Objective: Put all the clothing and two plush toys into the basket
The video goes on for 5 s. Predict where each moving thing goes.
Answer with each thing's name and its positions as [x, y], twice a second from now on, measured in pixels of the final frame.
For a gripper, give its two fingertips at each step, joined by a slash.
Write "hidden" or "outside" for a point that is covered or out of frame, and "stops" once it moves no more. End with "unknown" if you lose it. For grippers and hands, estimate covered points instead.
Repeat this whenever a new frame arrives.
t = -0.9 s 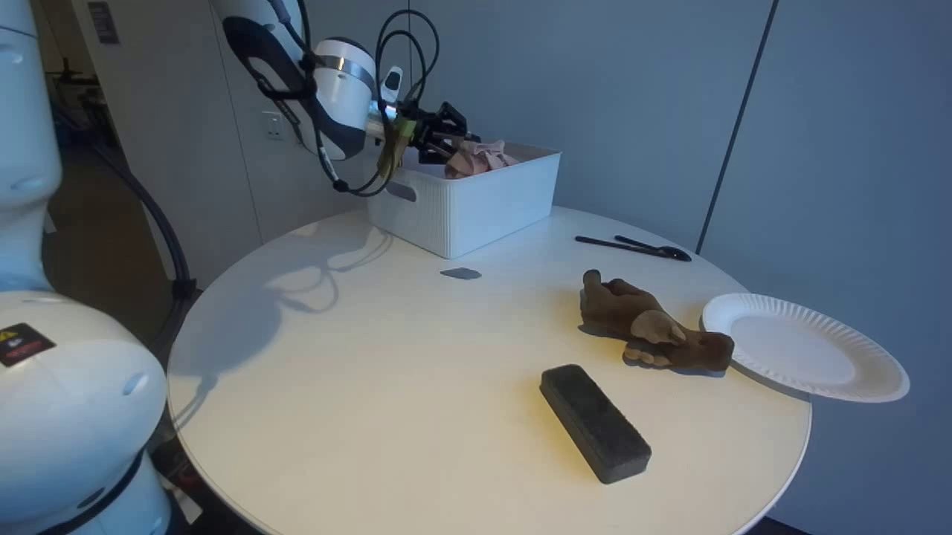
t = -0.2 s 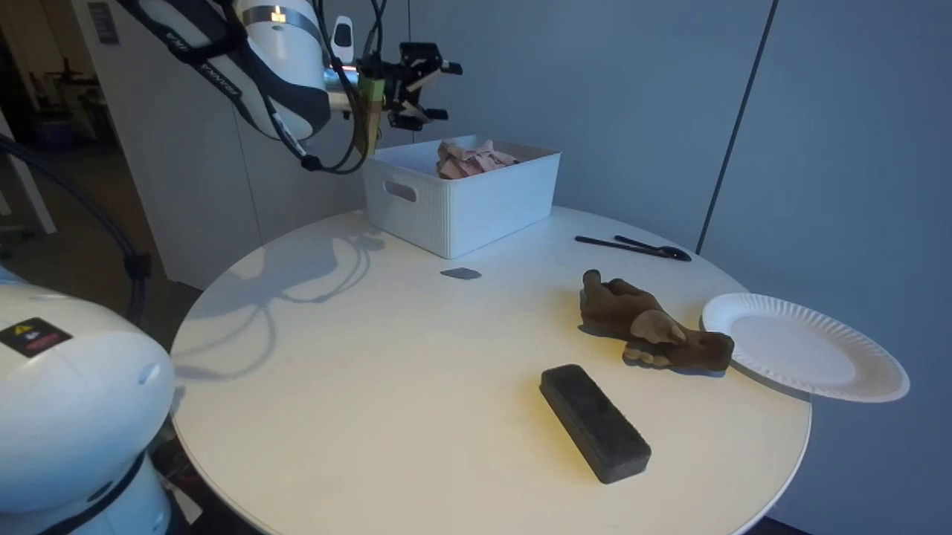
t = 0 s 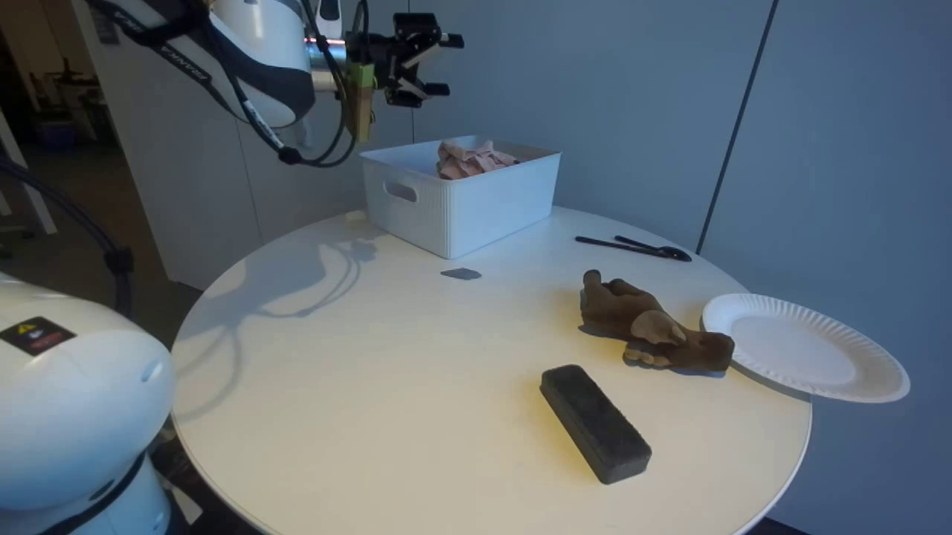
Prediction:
brown plush toy: [650, 327] [650, 327] [650, 327] [650, 327] [653, 328] [655, 323] [660, 284] [633, 222] [536, 162] [454, 115] [434, 118]
gripper: [460, 41]/[447, 87] [544, 110]/[519, 146] [592, 230]/[551, 240] [585, 295]/[546, 294] [613, 305]/[574, 300] [628, 322]/[599, 317] [626, 294]/[617, 294] [624, 212]/[617, 215] [550, 108]/[544, 114] [417, 137]/[412, 142] [417, 128]/[412, 135]

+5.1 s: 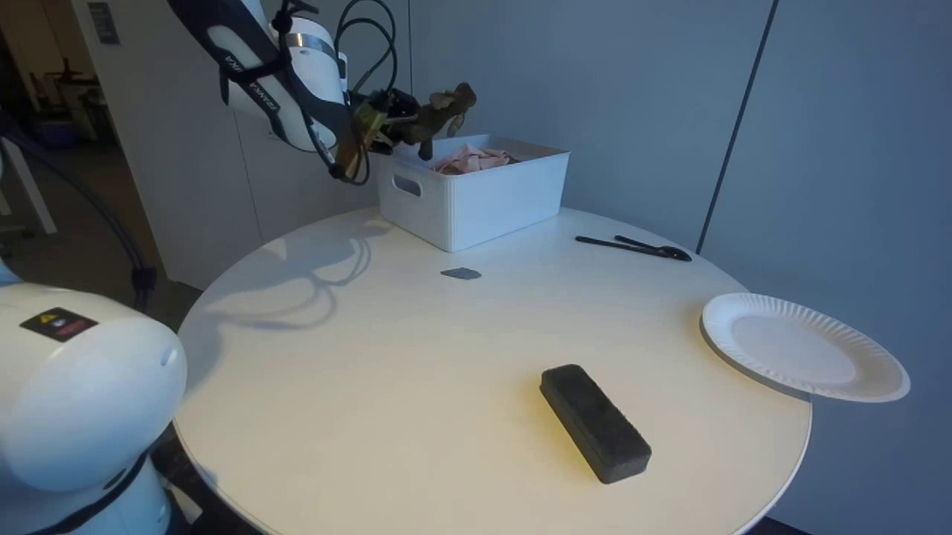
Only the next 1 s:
brown plush toy: [431, 119] [434, 151] hidden
gripper: [419, 125]/[413, 135] [434, 111]/[416, 139] [450, 107]/[423, 139]

